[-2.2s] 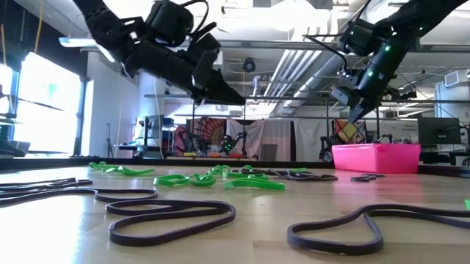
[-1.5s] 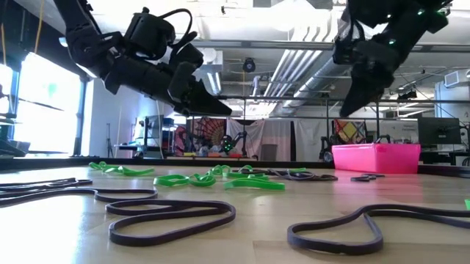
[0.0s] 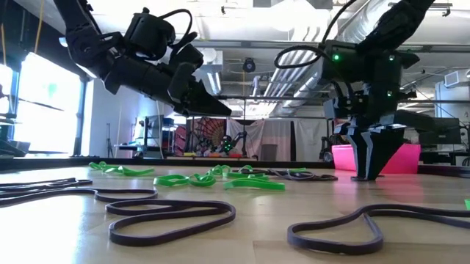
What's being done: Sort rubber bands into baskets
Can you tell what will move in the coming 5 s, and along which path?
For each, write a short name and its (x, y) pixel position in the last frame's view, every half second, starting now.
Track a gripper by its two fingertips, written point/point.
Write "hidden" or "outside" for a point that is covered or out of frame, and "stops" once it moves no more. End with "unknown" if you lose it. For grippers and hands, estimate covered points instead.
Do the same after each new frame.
dark purple rubber band: (367, 177) (373, 177) (377, 177) (377, 177) (374, 177) (372, 177) (372, 177) (371, 173) (385, 131) (411, 77) hidden
robot's right gripper: (369, 180)/(362, 179) (386, 158)/(385, 158) (390, 154)/(391, 153) (363, 178)/(370, 177) (359, 170)/(359, 170) (363, 136)/(363, 136) (374, 174)/(383, 174) (371, 178)/(371, 178) (372, 123)/(372, 123) outside outside

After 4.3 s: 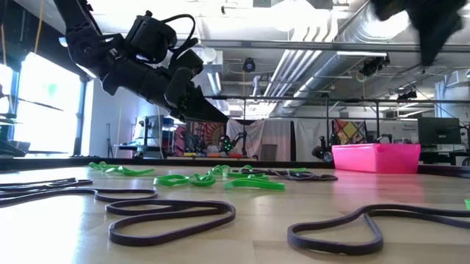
robot's right gripper: (428, 66)/(428, 66) outside outside outside outside outside outside (437, 100)/(437, 100) outside outside outside

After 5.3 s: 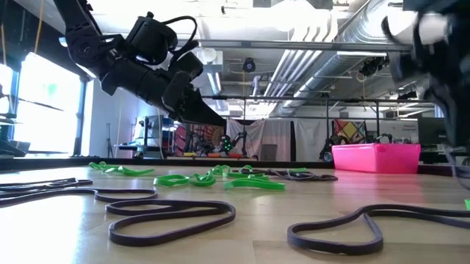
robot's right gripper: (461, 148)/(461, 148) outside outside outside outside outside outside outside (454, 92)/(447, 102) (316, 132)/(323, 138) (302, 170)/(309, 170)

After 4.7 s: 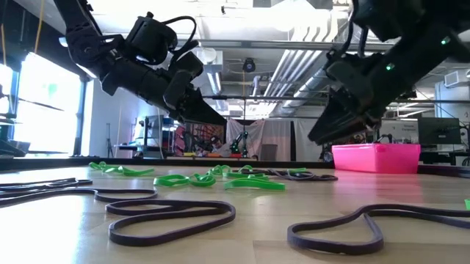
dark purple rubber band: (288, 175) (292, 170) (295, 165) (301, 139) (376, 89) hidden hidden hidden hidden hidden hidden
robot's right gripper: (310, 138)/(317, 143) (300, 179)/(307, 179) (303, 154)/(304, 154) (317, 103)/(317, 103) (390, 59)/(390, 59) outside outside outside outside outside outside

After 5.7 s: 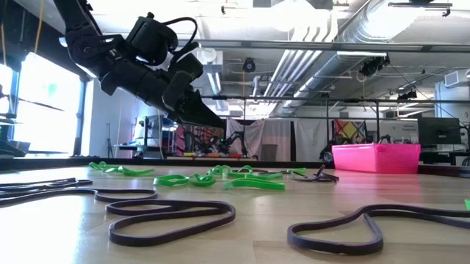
dark purple rubber band: (43, 184) (43, 184) (43, 184) (43, 184) (43, 184) (44, 184) (93, 167) (153, 147) (214, 126) (246, 123) (257, 116)
robot's left gripper: (226, 127)/(226, 127) (218, 131)/(218, 131) (193, 118)/(193, 118) (129, 146)/(124, 145) (93, 165)/(76, 167) (83, 188)/(66, 190) (99, 168)/(99, 168) (174, 130)/(174, 130) (228, 93)/(228, 93) (237, 95)/(237, 95) (255, 77)/(255, 77)
robot's right gripper: outside outside outside (392, 155)/(392, 155) (387, 157)/(387, 157) (387, 157)/(387, 157) (388, 157)/(388, 157) (316, 134)/(316, 134) (287, 127)/(287, 127) (266, 99)/(271, 106) (258, 85)/(263, 94)

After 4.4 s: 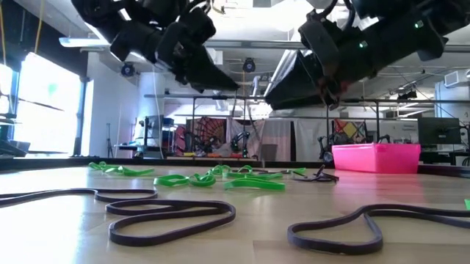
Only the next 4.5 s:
dark purple rubber band: (245, 123) (256, 119) (267, 98) (274, 101) hidden hidden hidden hidden hidden hidden
robot's left gripper: (238, 88)/(238, 88) (252, 85)/(252, 85) (261, 57)/(261, 57) (264, 51)/(263, 45) (262, 58)/(262, 50) (256, 59)/(252, 52) (206, 78)/(201, 75) (220, 61)/(220, 61) (236, 104)/(236, 104) (243, 144)/(245, 144)
robot's right gripper: (266, 100)/(272, 106) (258, 85)/(263, 94) (257, 79)/(258, 82) (286, 55)/(286, 55) outside outside outside outside (440, 88)/(441, 94) (363, 75)/(365, 81)

